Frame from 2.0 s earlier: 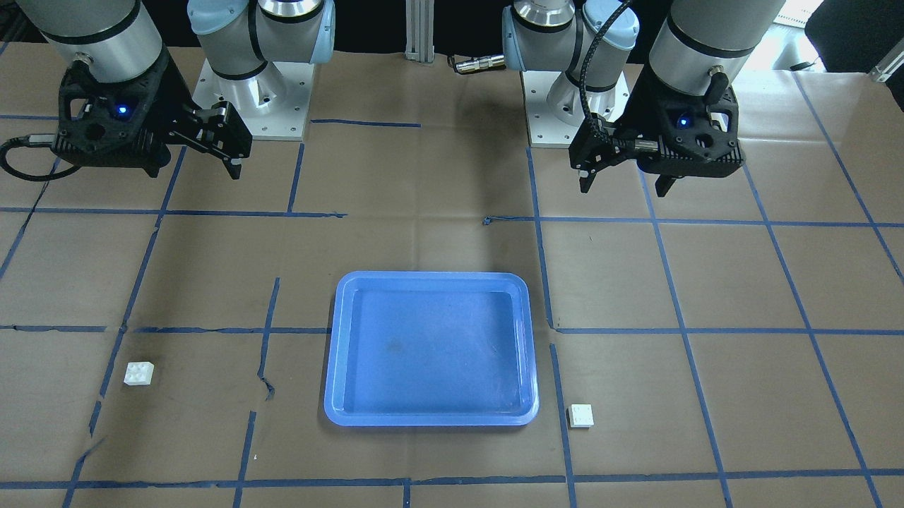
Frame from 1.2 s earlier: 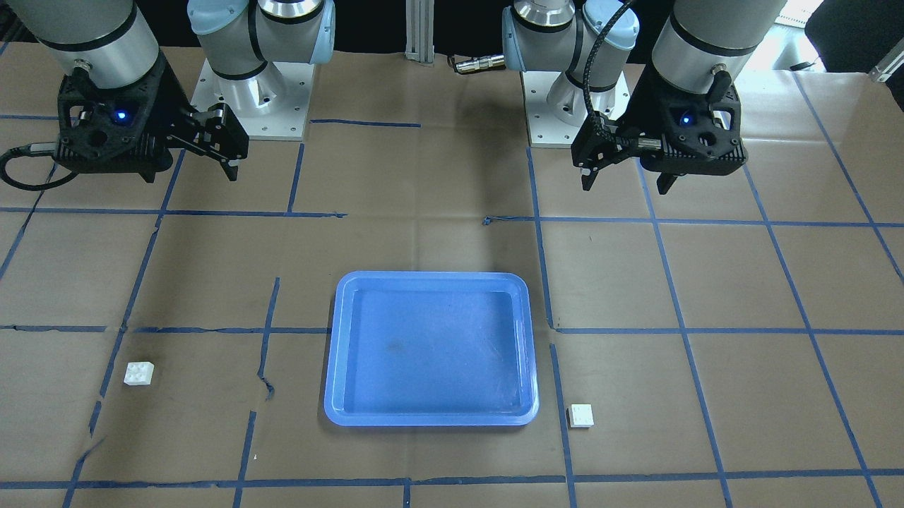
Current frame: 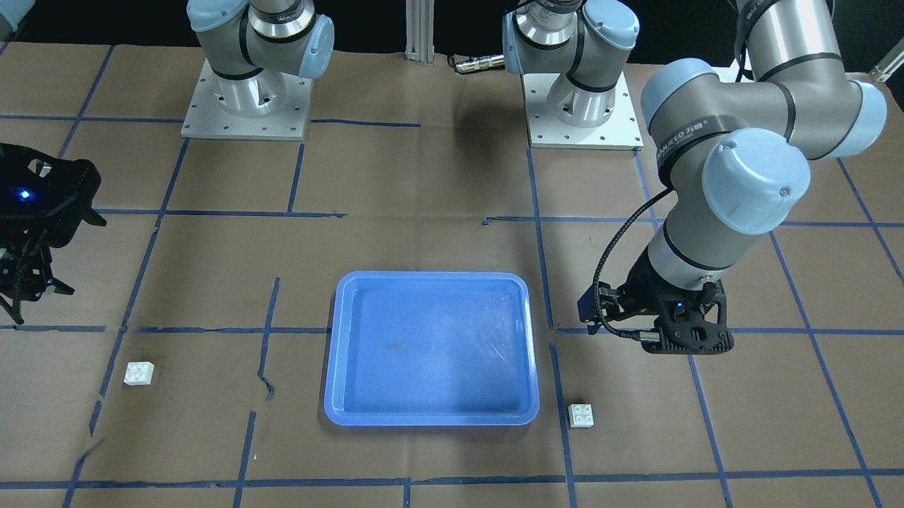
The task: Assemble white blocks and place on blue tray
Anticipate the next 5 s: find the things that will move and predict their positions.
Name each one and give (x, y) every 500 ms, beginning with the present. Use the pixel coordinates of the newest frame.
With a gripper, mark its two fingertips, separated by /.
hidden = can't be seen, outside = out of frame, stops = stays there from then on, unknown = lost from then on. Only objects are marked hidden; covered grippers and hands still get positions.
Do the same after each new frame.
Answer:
white block: (138, 373) (138, 373) (138, 373) (138, 373) (138, 373) (139, 371) (143, 367) (155, 355) (168, 343) (180, 333) (190, 329)
white block: (581, 415) (581, 415) (582, 415) (587, 416) (593, 418) hidden hidden hidden hidden (453, 338) (442, 335)
robot's left gripper: (652, 329)/(591, 328) (639, 370)/(583, 369) (627, 400)/(574, 400) (618, 407)/(569, 407) (605, 410)/(577, 410) (604, 410)/(583, 408) (562, 389)/(542, 382) (506, 374)/(492, 357) (473, 358)/(468, 339) (456, 344)/(454, 326) (446, 342)/(445, 324)
robot's right gripper: (104, 226)/(70, 288) (93, 271)/(74, 332) (108, 328)/(91, 385) (124, 344)/(110, 399) (144, 338)/(133, 390) (144, 342)/(132, 391) (143, 361)/(138, 381) (130, 361)/(124, 381) (160, 340)/(154, 362) (192, 321)/(188, 343) (196, 320)/(191, 342)

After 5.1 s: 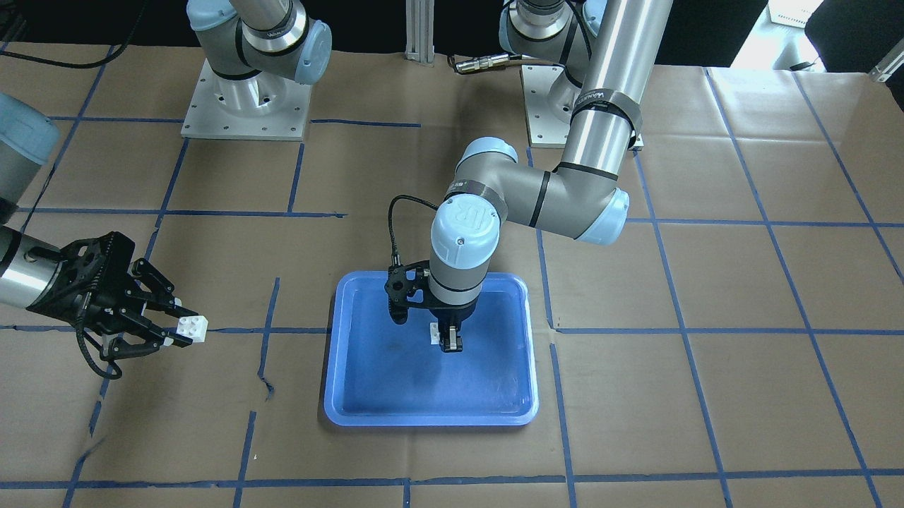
white block: (192, 329) (202, 327) (212, 325) (257, 327) (324, 330) (389, 344) (403, 343) (412, 341) (420, 339) stops
robot's left gripper: (446, 343)/(444, 325) (444, 354)/(442, 328) (463, 340)/(458, 302) (523, 291)/(509, 249) (574, 254)/(548, 212) (613, 231)/(562, 196) (630, 207)/(561, 193) (633, 202)/(563, 201) stops
robot's right gripper: (196, 320)/(191, 342) (197, 320)/(192, 342) (203, 319)/(198, 341) (258, 315)/(255, 337) (341, 324)/(338, 345) (394, 337)/(391, 356) (412, 335)/(410, 353) (417, 332)/(415, 351) stops

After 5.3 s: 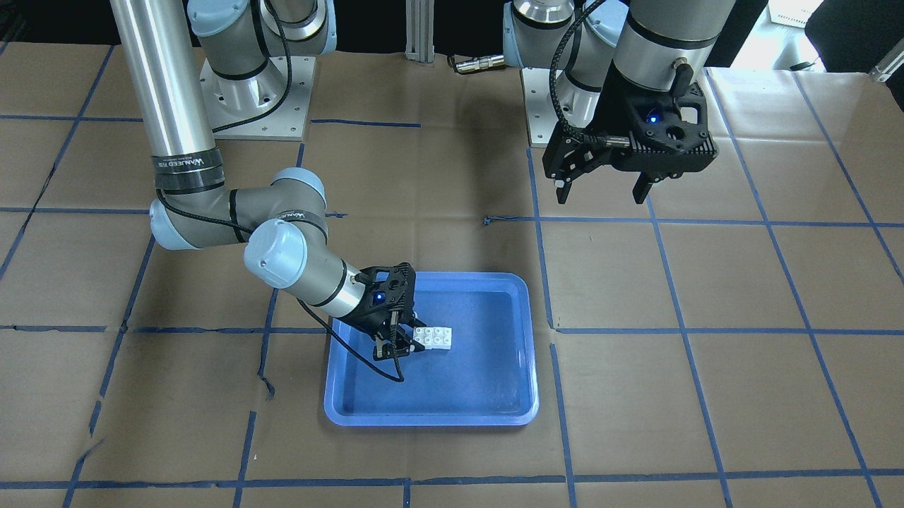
robot's right gripper: (423, 330)/(421, 348) (423, 329)/(421, 347) (423, 328)/(421, 346) (423, 327)/(421, 347) (423, 325)/(421, 348) (419, 325)/(412, 368) (385, 323)/(363, 376) (337, 305)/(290, 351) (265, 261)/(198, 283) (234, 214)/(160, 216) (247, 197)/(173, 197)

